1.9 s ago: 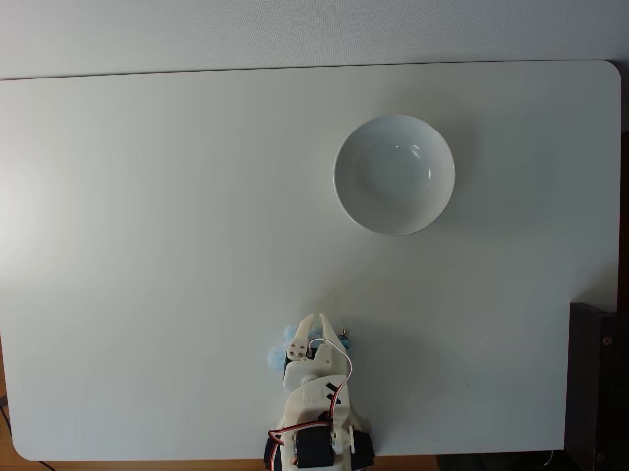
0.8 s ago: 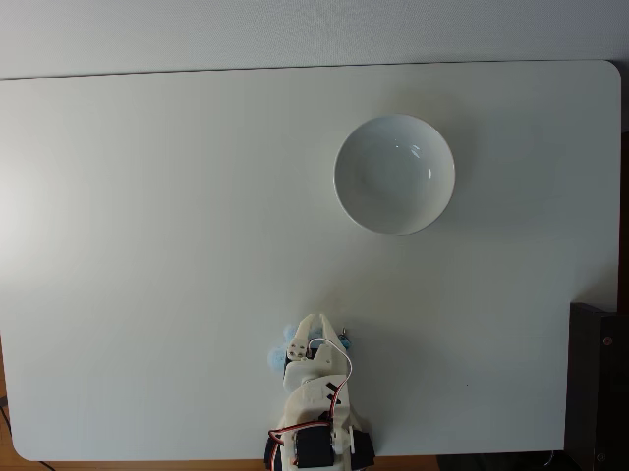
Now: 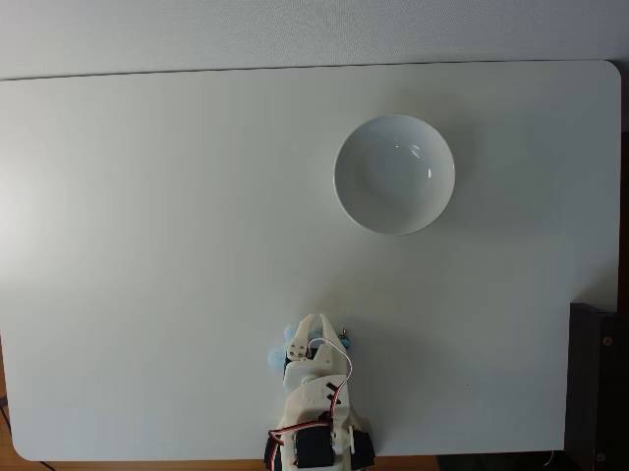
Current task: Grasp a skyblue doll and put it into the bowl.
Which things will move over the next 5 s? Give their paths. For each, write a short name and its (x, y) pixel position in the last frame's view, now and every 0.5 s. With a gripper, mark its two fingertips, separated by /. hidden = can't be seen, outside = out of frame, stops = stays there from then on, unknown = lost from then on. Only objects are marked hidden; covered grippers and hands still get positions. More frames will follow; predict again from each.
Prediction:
gripper: (308, 290)/(308, 291) (308, 289)/(308, 289) (303, 300)/(303, 300) (301, 327)/(301, 327) (301, 329)/(310, 314) (302, 360)/(315, 327) (301, 382)/(316, 331) (303, 348)/(319, 381) (324, 326)/(329, 383) (322, 336)/(326, 412) (335, 339)/(329, 416)

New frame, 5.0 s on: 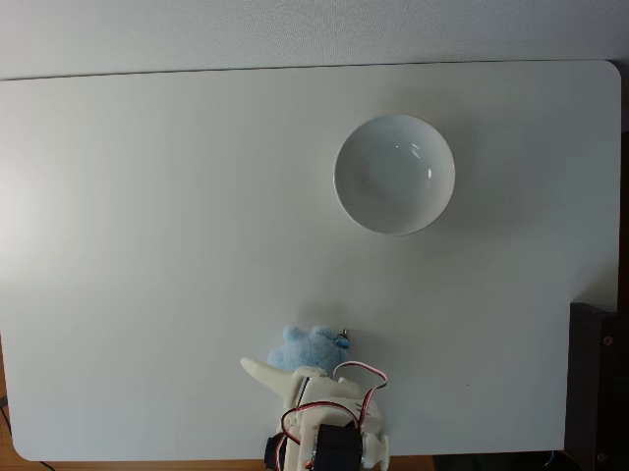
sky-blue plush doll: (308, 359) (307, 358) (306, 358) (306, 357) (311, 357) (316, 354) (333, 330) (349, 307) (364, 265) (378, 223) (394, 187)
gripper: (335, 339)/(329, 416) (333, 343)/(328, 424) (334, 326)/(329, 396) (333, 324)/(336, 383) (332, 318)/(333, 340) (332, 316)/(333, 327) (341, 283)/(342, 294) (355, 260)/(356, 268) (364, 283)/(365, 285) (378, 207)/(379, 211) (424, 123)/(422, 132)

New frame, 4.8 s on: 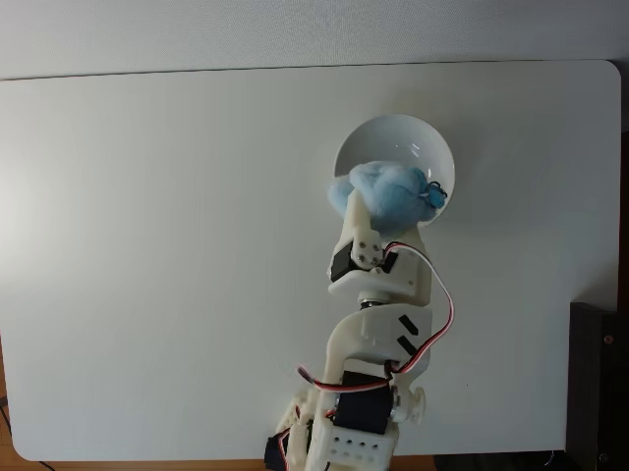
sky-blue plush doll: (387, 197) (405, 172) (414, 152) (395, 157) (392, 178) stops
gripper: (400, 149)/(400, 157) (451, 109)/(448, 117) (436, 111)/(432, 125) (436, 122)/(423, 163) (437, 116)/(427, 151) (473, 72)/(473, 72) (362, 34)/(362, 34) (273, 196)/(273, 196) (291, 263)/(291, 263) (298, 254)/(298, 254) (305, 297)/(305, 297)

